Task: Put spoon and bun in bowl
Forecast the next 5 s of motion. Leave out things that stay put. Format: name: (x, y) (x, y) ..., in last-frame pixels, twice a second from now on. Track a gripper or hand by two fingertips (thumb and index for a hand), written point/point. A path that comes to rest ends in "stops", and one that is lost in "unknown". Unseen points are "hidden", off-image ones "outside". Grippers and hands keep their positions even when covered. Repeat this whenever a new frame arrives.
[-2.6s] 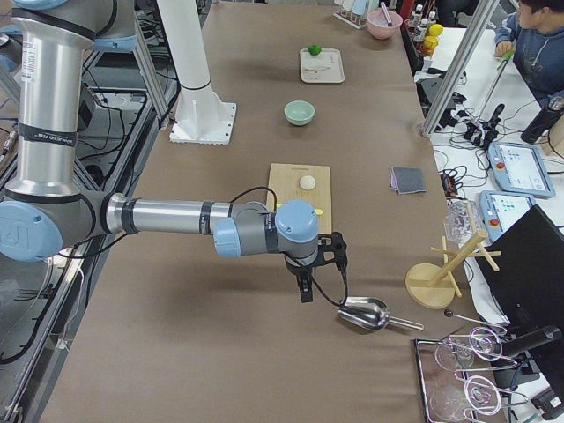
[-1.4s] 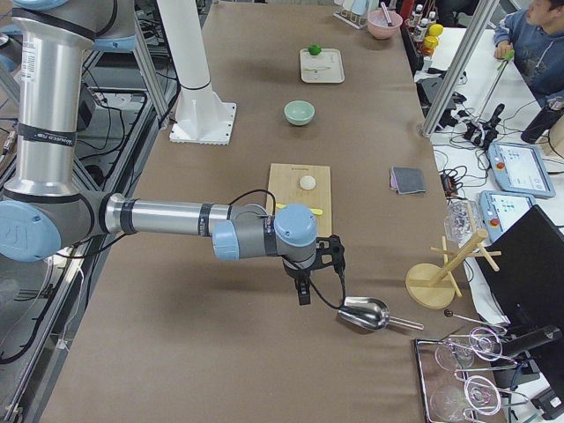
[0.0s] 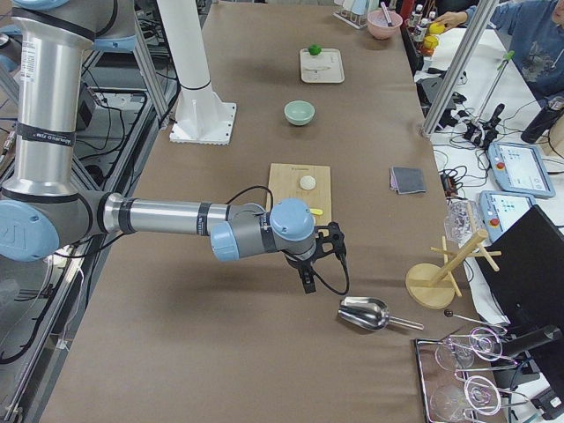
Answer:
white spoon: (316, 69) (316, 69) (316, 69) (316, 69) (316, 69) (316, 69) (316, 69) (316, 69) (316, 69) (317, 77) (318, 88)
person's hand: (440, 21)/(437, 27) (476, 29)/(473, 35) (513, 37)/(508, 44) (470, 30)/(465, 36) (439, 24)/(434, 30) (439, 22)/(434, 28) (440, 20)/(434, 25) (439, 22)/(433, 27) stops
robot's left gripper: outside outside outside (324, 11)/(325, 17) (326, 40)/(328, 47) (320, 54)/(322, 61) (320, 61)/(321, 67) (320, 65)/(320, 66) (325, 67)/(325, 68) (327, 81)/(327, 81) (323, 90)/(324, 90)
robot's right gripper: (302, 256)/(309, 286) (303, 248)/(310, 278) (311, 231)/(314, 260) (322, 200)/(323, 226) (323, 177)/(324, 201) (321, 165)/(322, 187) (319, 162)/(320, 183) (319, 162)/(320, 183) (319, 161)/(320, 182) (314, 166)/(316, 186) (308, 169)/(310, 188)

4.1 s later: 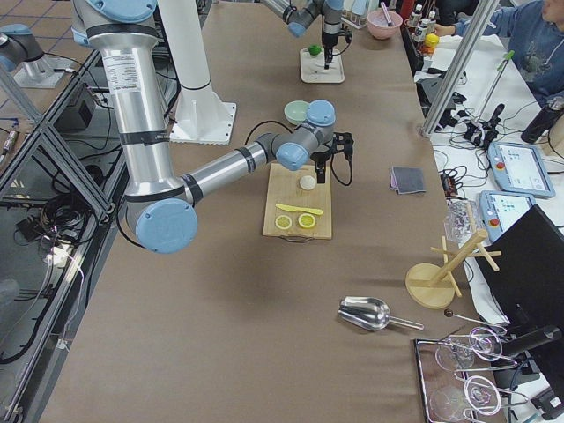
white bun: (308, 182) (308, 182) (308, 182) (308, 182) (308, 182) (309, 164) (312, 135) (302, 119) (293, 111) stops
white spoon: (316, 69) (317, 79) (317, 89) (309, 100) (307, 108) hidden hidden hidden (308, 111) stops
person's hand: (438, 26)/(431, 30) (439, 26)/(432, 30) (440, 26)/(434, 31) (439, 28)/(433, 33) (439, 29)/(433, 34) (458, 27)/(452, 30) (488, 23)/(482, 26) (497, 37)/(490, 41) (498, 49)/(489, 54) stops
robot's left gripper: (327, 68)/(327, 69) (327, 82)/(327, 83) (322, 92)/(322, 92) (314, 102)/(314, 103) (311, 99)/(314, 105) (319, 78)/(322, 85) (333, 44)/(333, 51) (336, 29)/(334, 36) (336, 27)/(334, 34) (337, 14)/(334, 22) outside
robot's right gripper: (319, 162)/(320, 183) (313, 167)/(315, 186) (308, 170)/(310, 188) (305, 175)/(307, 191) (304, 180)/(305, 187) (309, 167)/(310, 170) (309, 125)/(309, 127) (299, 103)/(299, 105) (298, 98)/(298, 105) (312, 115)/(315, 133) (335, 181)/(343, 204)

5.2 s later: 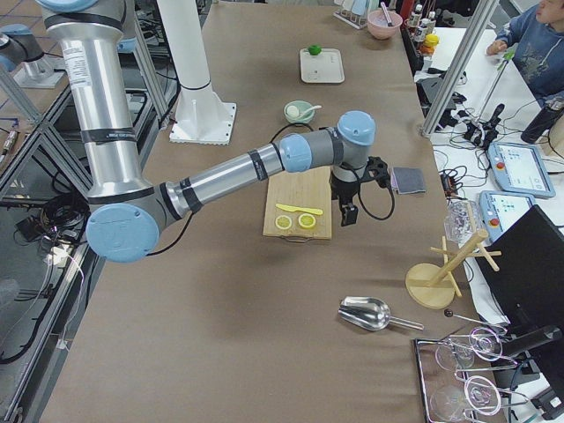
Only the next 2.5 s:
person's hand: (496, 49)/(487, 54) (482, 39)/(474, 44) (468, 29)/(461, 34) (449, 27)/(443, 31) (438, 27)/(432, 31) (439, 27)/(433, 32)
robot's right gripper: (335, 202)/(344, 226) (321, 243)/(329, 272) (308, 261)/(314, 292) (307, 254)/(313, 285) stops

